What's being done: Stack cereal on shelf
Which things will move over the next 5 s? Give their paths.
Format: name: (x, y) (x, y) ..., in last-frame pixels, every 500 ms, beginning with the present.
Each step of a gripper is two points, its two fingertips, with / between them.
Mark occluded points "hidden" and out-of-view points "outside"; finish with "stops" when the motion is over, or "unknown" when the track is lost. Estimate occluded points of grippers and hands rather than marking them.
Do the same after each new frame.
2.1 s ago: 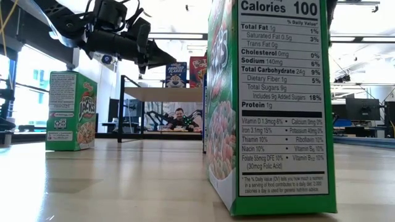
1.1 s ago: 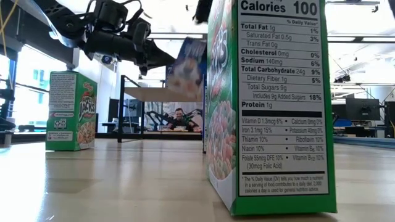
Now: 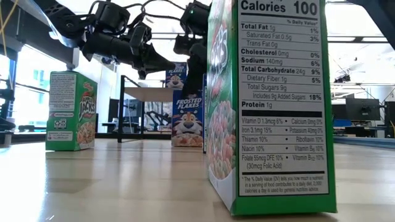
blue Frosted Flakes box: (188, 118) (188, 118) (188, 118) (188, 118) (188, 118) (187, 116) (179, 80) (173, 64) (174, 70) stops
robot's left gripper: (175, 66)/(175, 66) (176, 61)/(176, 61) (183, 55)/(183, 53) (192, 81)/(192, 76) (191, 97)/(191, 95) (190, 97)/(189, 96) (179, 57)/(177, 54) (170, 48)/(171, 48) (175, 56)/(176, 57) (176, 52)/(177, 53) (158, 57)/(159, 56)
robot's right gripper: (180, 106)/(182, 108) (198, 68)/(197, 69) (227, 42)/(227, 42) (243, 43)/(243, 43) stops

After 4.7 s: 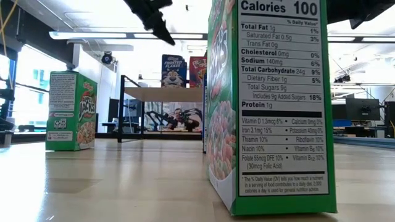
robot's left gripper: (173, 43)/(174, 44) (160, 67)/(161, 67) (162, 67)/(162, 67) (164, 70)/(165, 70) (165, 69)/(165, 69) (167, 68)/(167, 68) (169, 73)/(169, 73) (159, 58)/(159, 58) (126, 55)/(127, 54) (84, 58)/(97, 50) (59, 63)/(89, 56)
robot's right gripper: (244, 43)/(244, 43) (244, 44)/(244, 44) (244, 44)/(244, 44) (244, 45)/(244, 45) (244, 45)/(244, 45) (244, 45)/(244, 45) (244, 45)/(244, 45) (246, 53)/(246, 53) (249, 55)/(249, 55) (250, 43)/(250, 43) (251, 41)/(251, 41)

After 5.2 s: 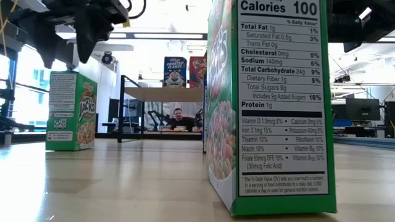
green Apple Jacks box: (72, 111) (72, 111) (70, 111) (68, 112) (68, 112) (69, 112) (70, 112) (74, 117) (70, 135) stops
robot's left gripper: (50, 67)/(83, 62) (59, 74)/(90, 72) (51, 81)/(82, 80) (56, 85)/(79, 84) (109, 67)/(117, 62) (92, 54)/(101, 48) (52, 75)/(65, 73) (62, 85)/(75, 82) (74, 75)/(85, 68) (73, 108)/(76, 109) (81, 126)/(81, 126)

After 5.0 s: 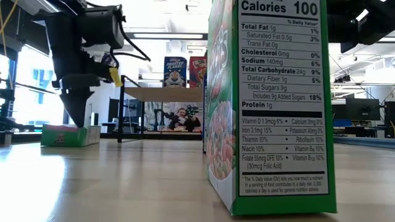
green Apple Jacks box: (71, 135) (90, 136) (100, 136) (115, 136) (115, 136) (115, 134) (114, 130) (114, 127) (117, 118) (124, 110) (129, 111)
robot's left gripper: (81, 126)/(81, 126) (126, 92)/(127, 92) (96, 124)/(97, 124) (102, 95)/(102, 94) (70, 127)/(70, 127) (83, 124)/(83, 124) (90, 140)/(90, 140) (102, 130)/(102, 130) (114, 87)/(114, 87) (117, 81)/(117, 81) (119, 81)/(119, 81)
robot's right gripper: (246, 40)/(246, 40) (246, 36)/(246, 36) (245, 32)/(245, 32) (212, 26)/(211, 26) (157, 72)/(157, 72) (144, 112)/(144, 112) (145, 141)/(145, 141) (138, 145)/(138, 145) (144, 111)/(144, 111) (146, 105)/(146, 105) (150, 107)/(150, 107)

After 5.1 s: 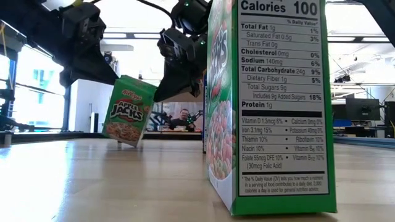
green Apple Jacks box: (129, 111) (133, 112) (140, 114) (142, 114) (143, 115) (146, 111) (149, 97) (151, 86) hidden hidden hidden
robot's left gripper: (120, 82)/(120, 82) (121, 82)/(121, 82) (118, 90)/(119, 90) (115, 98)/(117, 94) (111, 95)/(112, 94) (109, 96)/(110, 96) (112, 94)/(113, 93) (113, 94)/(113, 93) (123, 85)/(123, 85) stops
robot's right gripper: (152, 108)/(152, 108) (155, 103)/(155, 103) (155, 103)/(156, 105) (167, 100)/(171, 101) (149, 73)/(160, 84) (139, 96)/(153, 104) (142, 103)/(149, 107) (161, 59)/(165, 65) (232, 39)/(232, 41) (233, 64)/(232, 66) (229, 72)/(230, 74)

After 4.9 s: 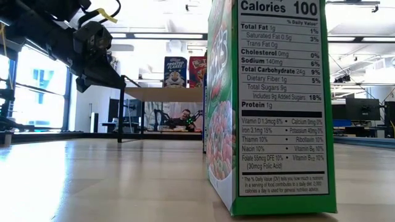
blue Frosted Flakes box: (222, 113) (222, 113) (222, 113) (222, 113) (222, 113) (219, 113) (212, 119) (179, 139) stops
robot's left gripper: (125, 86)/(125, 85) (125, 86)/(125, 85) (132, 84)/(132, 84) (152, 83)/(152, 83) (157, 89)/(157, 89) (157, 90)/(157, 90) (154, 93)/(154, 93) (154, 92)/(154, 92) (153, 90)/(153, 90) (147, 85)/(147, 85) (153, 115)/(153, 115)
robot's right gripper: (230, 73)/(230, 74) (227, 62)/(228, 62) (243, 45)/(243, 46) (240, 68)/(240, 68) (234, 68)/(243, 81) (199, 76)/(231, 94) (193, 93)/(230, 103) (197, 97)/(235, 106) (235, 124)/(243, 124) (225, 116)/(225, 116) (219, 133)/(219, 133)

